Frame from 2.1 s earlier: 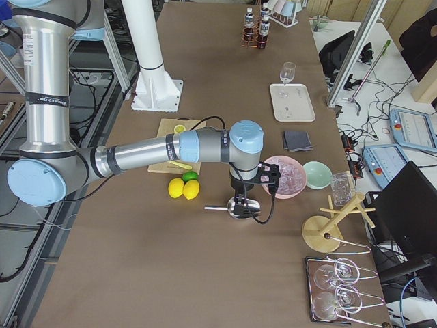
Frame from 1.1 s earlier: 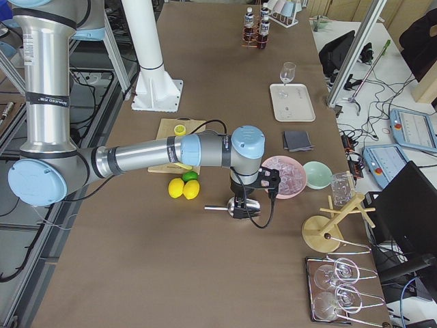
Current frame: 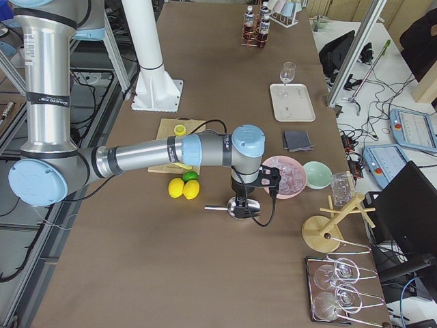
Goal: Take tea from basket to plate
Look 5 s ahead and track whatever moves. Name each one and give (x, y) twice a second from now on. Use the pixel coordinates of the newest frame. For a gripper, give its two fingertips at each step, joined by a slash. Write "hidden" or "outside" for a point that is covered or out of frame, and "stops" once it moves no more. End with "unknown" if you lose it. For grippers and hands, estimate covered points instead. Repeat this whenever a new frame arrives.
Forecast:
tea bottle with white cap: (263, 31) (263, 31) (263, 32) (261, 42) (259, 52) (255, 63) (250, 74) (242, 83) (236, 87) stops
copper wire basket: (255, 29) (255, 29) (254, 29) (252, 39) (248, 49) (242, 60) (236, 70) (229, 77) (226, 81) stops
tea bottle with white cap: (249, 24) (249, 23) (250, 23) (247, 33) (242, 43) (237, 55) (230, 66) (223, 74) (219, 78) stops
tea bottle with white cap: (263, 18) (263, 18) (262, 18) (259, 27) (255, 37) (248, 48) (242, 58) (235, 65) (232, 68) (231, 68) hidden
robot's left gripper: outside outside outside (262, 5)/(258, 6) (258, 14)/(255, 15) (251, 24)/(247, 24) (241, 37)/(237, 38) (234, 48)/(230, 49) (230, 53)/(226, 54) (229, 51)/(225, 52) (228, 49)/(224, 50)
robot's right gripper: (242, 192)/(239, 215) (242, 192)/(239, 215) (242, 192)/(240, 214) (243, 188)/(241, 211) (250, 174)/(252, 197) (256, 150)/(264, 171) (261, 118)/(274, 134) (253, 91)/(266, 104) (250, 77)/(264, 88) (245, 67)/(258, 77) (238, 64)/(250, 74)

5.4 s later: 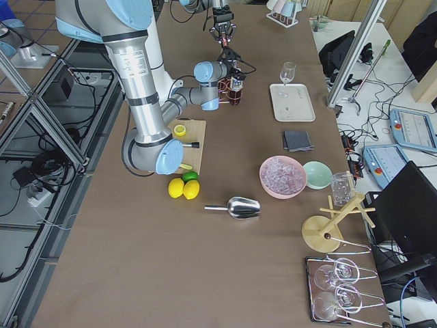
tea bottle with white cap: (236, 86) (236, 86) (236, 86) (236, 84) (236, 81) (236, 77) (241, 69) (252, 68) (261, 67) (271, 66) (280, 66)
robot's left gripper: (228, 49)/(224, 50) (227, 49)/(223, 49) (227, 49)/(223, 50) (227, 49)/(223, 50) (227, 49)/(223, 50) (227, 49)/(223, 50) (226, 49)/(223, 50) (226, 49)/(223, 50) (226, 49)/(223, 49) (227, 47)/(217, 48) (231, 42)/(216, 44)
robot's right gripper: (233, 64)/(245, 74) (230, 65)/(243, 73) (232, 65)/(245, 71) (234, 67)/(245, 72) (239, 68)/(243, 71) (240, 58)/(244, 61) (246, 44)/(250, 48) (256, 39)/(261, 42) (269, 47)/(274, 50) (282, 44)/(287, 47) (296, 45)/(300, 48)

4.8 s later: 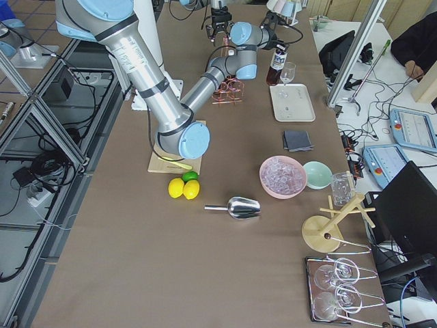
tea bottle with white cap: (277, 66) (285, 67) (293, 68) (295, 75) (297, 81) (297, 88) (296, 94) (297, 99) stops
copper wire basket: (227, 82) (226, 82) (226, 81) (226, 81) (225, 81) (225, 80) (225, 79) (228, 77) (238, 65) (250, 50) (254, 34)
tea bottle with white cap: (219, 78) (219, 78) (219, 78) (219, 77) (218, 77) (218, 77) (218, 77) (222, 75) (232, 62) (244, 46) (249, 31)
tea bottle with white cap: (231, 68) (231, 68) (231, 68) (231, 68) (231, 68) (231, 67) (231, 67) (232, 66) (242, 54) (255, 39) (259, 24)
robot's left gripper: (231, 43)/(215, 45) (232, 40)/(216, 42) (232, 40)/(216, 42) (235, 41)/(219, 44) (239, 41)/(223, 44) (238, 42)/(222, 45) (234, 44)/(224, 46) (233, 43)/(229, 44) (244, 31)/(240, 32) (257, 11)/(253, 12) outside
robot's right gripper: (291, 43)/(296, 46) (300, 46)/(304, 49) (301, 47)/(305, 50) (303, 52)/(307, 55) (303, 64)/(307, 67) (302, 73)/(306, 76) (302, 76)/(306, 79) (302, 78)/(307, 81) (297, 73)/(308, 82) (297, 66)/(309, 75) (298, 56)/(309, 66)

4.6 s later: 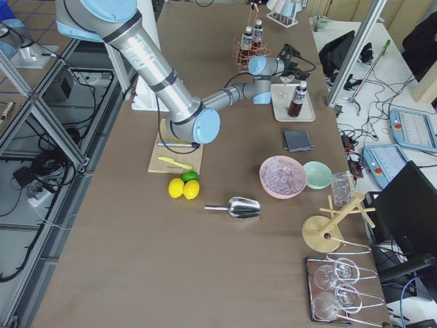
copper wire basket: (251, 49) (255, 33) (258, 19) (258, 21) (259, 23) (260, 26) (261, 28) stops
tea bottle with white cap: (246, 44) (249, 29) (252, 16) (252, 17) (253, 19) (254, 21) stops
tea bottle with white cap: (257, 37) (260, 23) (262, 10) (263, 12) (264, 14) (266, 16) stops
robot's left gripper: (258, 9)/(254, 9) outside outside outside outside outside outside outside outside outside outside
robot's right gripper: (298, 65)/(309, 74) (298, 55)/(309, 65) (302, 54)/(313, 64) (302, 66)/(310, 75) (298, 98)/(307, 110) (282, 143)/(291, 159) (258, 182)/(263, 205) (258, 199)/(263, 222) (258, 201)/(263, 225) (252, 206)/(255, 230) (245, 210)/(248, 234)

